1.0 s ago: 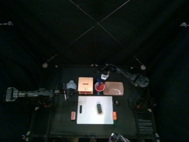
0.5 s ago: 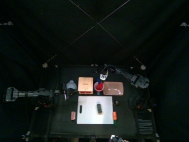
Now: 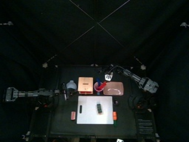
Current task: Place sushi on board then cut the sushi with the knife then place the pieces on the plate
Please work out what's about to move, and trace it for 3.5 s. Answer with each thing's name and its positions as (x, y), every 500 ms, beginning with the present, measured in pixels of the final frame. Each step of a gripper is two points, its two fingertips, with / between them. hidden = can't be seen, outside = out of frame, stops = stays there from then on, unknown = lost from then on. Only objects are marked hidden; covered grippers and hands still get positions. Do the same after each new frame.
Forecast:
red plastic knife: (103, 85) (105, 83) (106, 92) (103, 99) (101, 102) (100, 102) stops
left gripper: (77, 91)/(77, 92) (78, 90)/(78, 90) (79, 92)/(79, 93) (83, 97)/(83, 98) (87, 98)/(86, 102) (90, 100)/(90, 105) (93, 101)/(93, 105) (95, 101)/(96, 106)
right gripper: (105, 82)/(106, 82) (108, 81)/(108, 82) (110, 91)/(110, 92) (108, 98)/(108, 99) (106, 100)/(106, 102) (104, 101)/(104, 102) stops

